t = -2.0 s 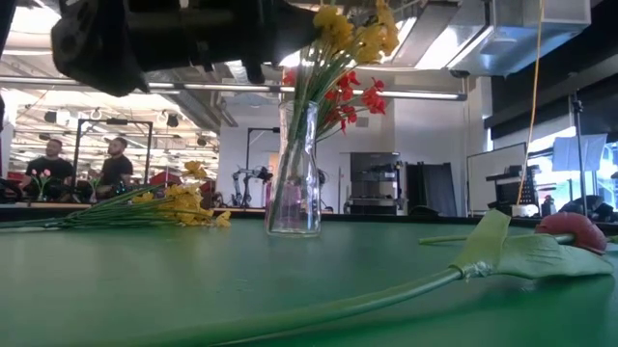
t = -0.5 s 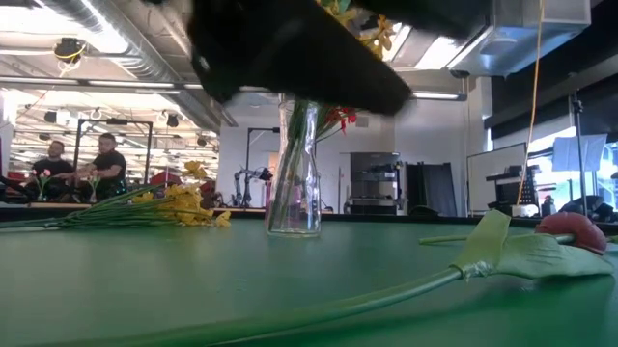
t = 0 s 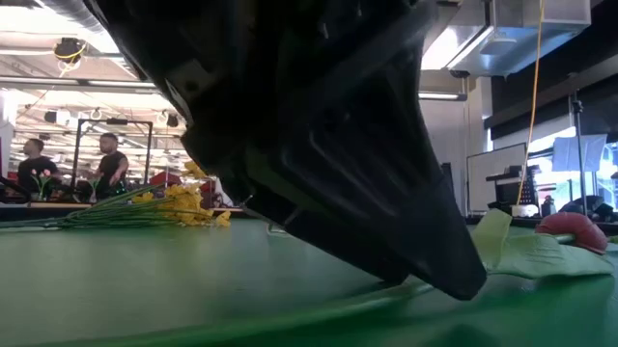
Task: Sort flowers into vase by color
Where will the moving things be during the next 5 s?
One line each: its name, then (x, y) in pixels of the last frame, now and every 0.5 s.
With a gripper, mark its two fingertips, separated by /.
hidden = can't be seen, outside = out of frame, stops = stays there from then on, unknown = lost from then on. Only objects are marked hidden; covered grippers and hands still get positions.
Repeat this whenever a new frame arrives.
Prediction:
red tulip: (463, 272) (415, 252) (435, 34) (373, 23) (312, 13) (250, 3) (273, 35) (289, 85) (292, 101) (292, 106) (293, 111)
robot's left gripper: (403, 263)/(462, 267) (341, 289)/(346, 291) (349, 58)/(349, 58) outside outside outside (277, 14)/(277, 14) (309, 69)/(309, 69) (313, 91)/(313, 91) (313, 90)/(313, 90) (315, 94)/(315, 94)

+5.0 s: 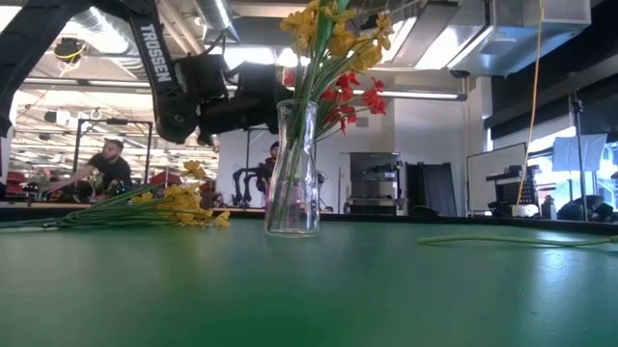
red tulip: (293, 111) (287, 130) stops
pink glass vase: (292, 200) (276, 200) stops
robot's left gripper: (315, 94)/(315, 94) (305, 116)/(305, 116) (307, 118)/(307, 115) (307, 114)/(308, 108) (293, 119)/(294, 112) (263, 45)/(262, 34) outside outside outside outside outside

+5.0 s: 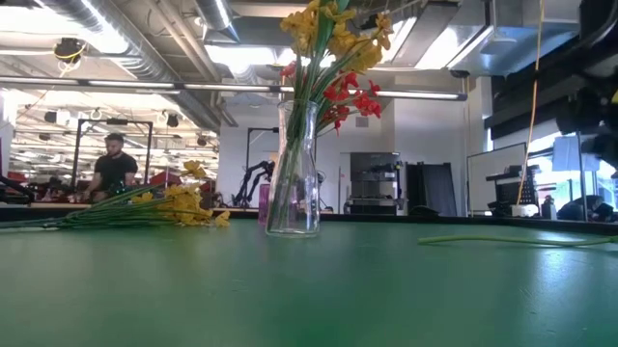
white tulip: (546, 242) (553, 221) (589, 125) (517, 23) (473, 12) hidden hidden hidden hidden hidden hidden
robot's right gripper: outside outside outside (522, 23)/(522, 23) (465, 1)/(465, 1) outside outside outside outside outside outside

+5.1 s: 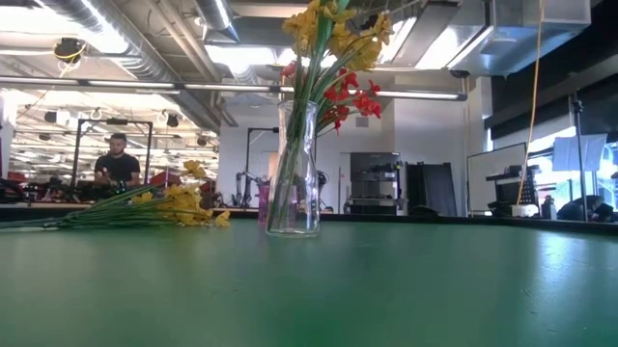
white tulip: hidden hidden (298, 28) (303, 48) (307, 67) (313, 75) (319, 82) stops
yellow flower bunch: (140, 208) (140, 208) (140, 208) (140, 208) (140, 208) (140, 208) (140, 208) (140, 208) (140, 208) (139, 206) (161, 100)
robot's left gripper: outside outside outside outside (288, 3)/outside (211, 14)/(233, 3) (248, 54)/(259, 29) (116, 147)/(133, 141) (77, 190)/(94, 193) (71, 227)/(80, 228) (179, 102)/(179, 101)

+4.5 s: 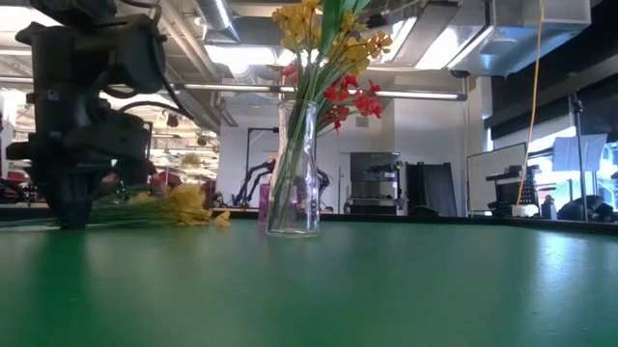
yellow flower bunch: (139, 206) (161, 100) (190, 15) (247, 20) (303, 24) (304, 36) (305, 48) (301, 64) (298, 70) stops
robot's left gripper: (71, 227)/(80, 228) (179, 102)/(179, 101) outside outside outside (310, 40)/(311, 39) (305, 68)/(309, 65) (295, 87)/(299, 84) (287, 92)/(299, 78) (204, 106)/(209, 83) (136, 114)/(130, 70)

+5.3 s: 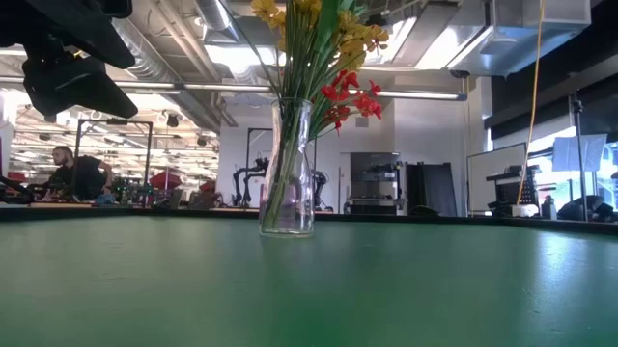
robot's left gripper: (136, 112)/(132, 67) (140, 103)/(139, 53) outside outside outside outside outside outside outside outside outside

